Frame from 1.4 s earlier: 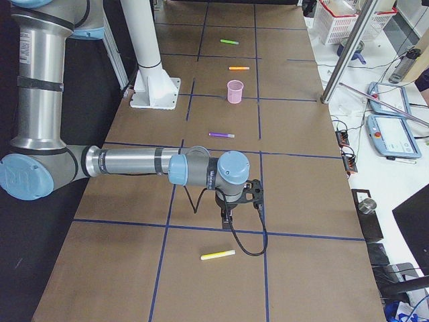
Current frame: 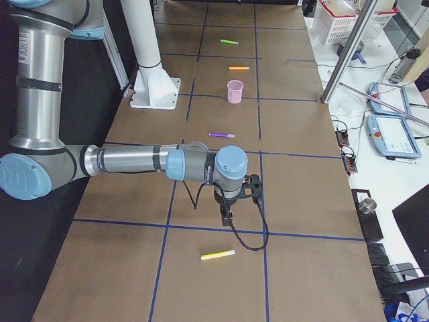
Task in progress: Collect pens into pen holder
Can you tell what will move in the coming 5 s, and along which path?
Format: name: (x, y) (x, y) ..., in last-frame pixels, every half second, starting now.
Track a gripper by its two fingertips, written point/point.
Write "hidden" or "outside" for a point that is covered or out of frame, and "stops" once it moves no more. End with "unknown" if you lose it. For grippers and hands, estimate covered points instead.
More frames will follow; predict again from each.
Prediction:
green pen: (229, 42) (229, 42) (229, 42) (229, 42) (229, 42) (229, 42) (229, 42) (231, 42) (239, 40) (245, 43) (247, 50)
robot's left gripper: (242, 2)/(238, 7) (241, 14)/(236, 19) (237, 30)/(232, 35) (232, 39)/(227, 45) (231, 41)/(227, 46) (231, 42)/(226, 46) (231, 42)/(227, 46) (229, 44)/(228, 45) (236, 42)/(235, 43) (250, 40)/(249, 41) (253, 45)/(252, 46)

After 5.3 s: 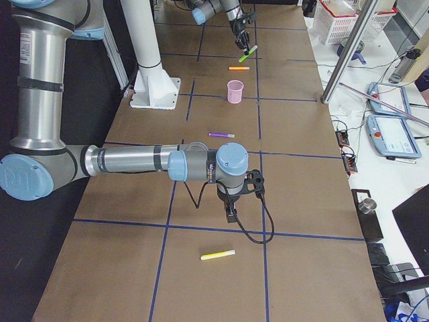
yellow pen: (218, 255) (218, 255) (218, 255) (218, 255) (218, 255) (218, 255) (218, 255) (218, 255) (218, 255) (220, 254) (232, 235)
robot's left gripper: (249, 55)/(247, 56) (241, 68)/(240, 69) (241, 77)/(240, 79) (243, 76)/(239, 82) (252, 67)/(248, 74) (256, 62)/(252, 69) (255, 61)/(252, 68) stops
robot's right gripper: (226, 195)/(229, 218) (226, 195)/(230, 218) (226, 195)/(230, 218) (224, 203)/(227, 226) (228, 226)/(231, 249) (224, 231)/(227, 254) (218, 239)/(220, 260) (216, 245)/(217, 262) (215, 247)/(216, 263) (215, 253)/(215, 257) (226, 238)/(227, 243)

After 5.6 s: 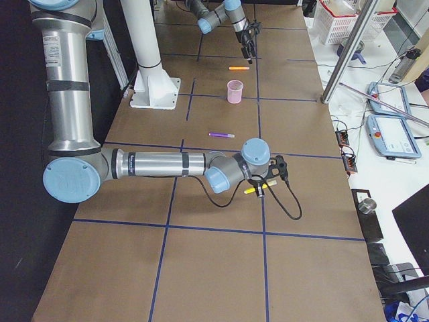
yellow pen: (260, 187) (258, 147) (255, 107) (250, 78) (241, 77) (239, 84) (237, 88) stops
robot's left gripper: (254, 58)/(251, 65) (254, 58)/(251, 65) (253, 58)/(250, 65) (252, 59)/(249, 65) (251, 59)/(249, 66) (249, 59)/(247, 66) (238, 60)/(237, 67) (238, 59)/(237, 67) (239, 63)/(238, 70) (239, 67)/(238, 72) (239, 70)/(238, 72)
robot's right gripper: (256, 186)/(257, 190) (264, 136)/(265, 140) (259, 95)/(259, 99) (248, 76)/(248, 79) (242, 75)/(242, 77) (240, 77)/(240, 80) (240, 72)/(239, 83) (237, 71)/(237, 84) (232, 76)/(231, 89) stops

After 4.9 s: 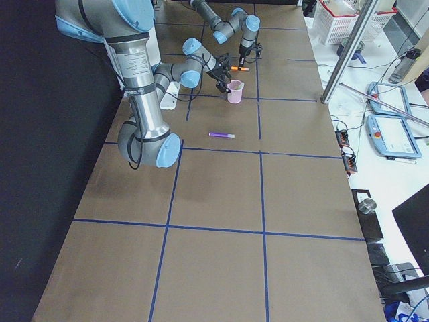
orange pen: (239, 68) (243, 69) (244, 69) (243, 69) (243, 69) hidden hidden hidden hidden (237, 85) (237, 85)
robot's left gripper: (239, 70)/(238, 72) (241, 71)/(241, 72) (250, 67)/(250, 68) (248, 66)/(248, 67) (241, 73)/(241, 74) (241, 77)/(241, 78) (243, 68)/(239, 75) (248, 61)/(244, 68) stops
robot's right gripper: (231, 78)/(230, 92) (231, 78)/(231, 92) (234, 83)/(233, 97) (234, 95)/(233, 109) (235, 104)/(234, 119) (235, 108)/(232, 123) (230, 115)/(227, 129) (228, 123)/(225, 136) (227, 126)/(224, 138) (224, 129)/(221, 139) (222, 131)/(219, 140)

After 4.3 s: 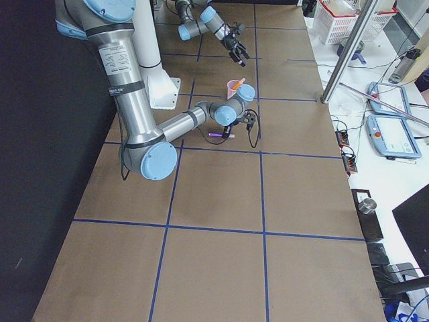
purple pen: (221, 135) (221, 135) (222, 134) (227, 125) (235, 110) (242, 95) (243, 81) (240, 79) (238, 77) hidden hidden
robot's right gripper: (226, 128)/(223, 138) (223, 130)/(220, 139) (222, 132)/(220, 138) (222, 132)/(221, 134) (230, 116)/(229, 119) (243, 94)/(242, 96) (242, 81)/(242, 83) (239, 78)/(239, 80) (238, 77)/(238, 79) (238, 71)/(237, 81) (242, 73)/(241, 86)

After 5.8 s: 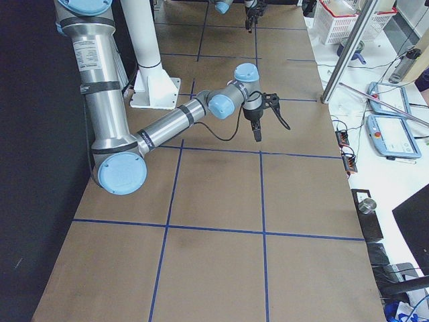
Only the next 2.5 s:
robot's left gripper: (255, 26)/(250, 34) (251, 7)/(246, 13) (242, 2)/(239, 6) outside/(240, 2) stops
robot's right gripper: (255, 126)/(258, 141) (247, 167)/(251, 186) (233, 197)/(238, 218) (226, 207)/(230, 230) stops

